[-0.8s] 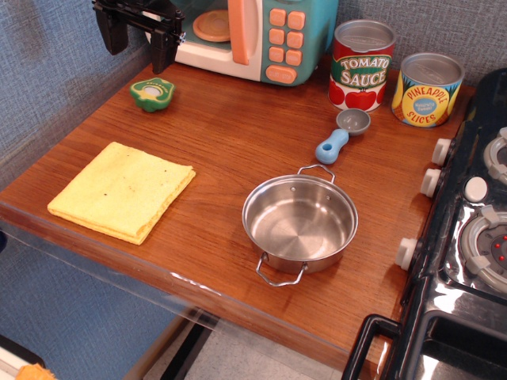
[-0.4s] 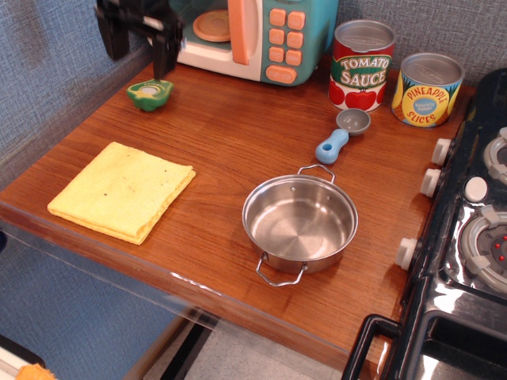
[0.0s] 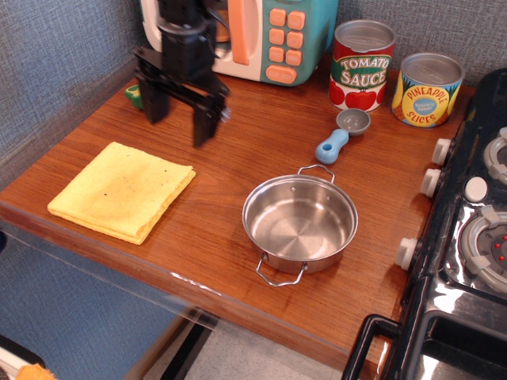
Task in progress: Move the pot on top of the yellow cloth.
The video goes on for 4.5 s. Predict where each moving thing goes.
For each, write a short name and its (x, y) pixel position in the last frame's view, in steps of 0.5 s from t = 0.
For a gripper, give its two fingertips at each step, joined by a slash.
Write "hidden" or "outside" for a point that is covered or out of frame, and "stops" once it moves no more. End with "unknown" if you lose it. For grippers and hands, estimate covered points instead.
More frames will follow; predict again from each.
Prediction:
silver two-handled pot: (299, 224) (299, 224) (299, 224) (299, 224) (294, 225) (275, 189) (224, 155) (140, 135) (116, 158) (109, 171)
black robot gripper: (156, 122)/(201, 146) (189, 161)/(233, 188) (220, 188)/(264, 219) (222, 201)/(266, 232) (227, 215)/(247, 229) (216, 178)/(231, 188) (171, 145)/(183, 152) (87, 127)/(99, 132) (65, 142)/(78, 149) (55, 155)/(71, 162)

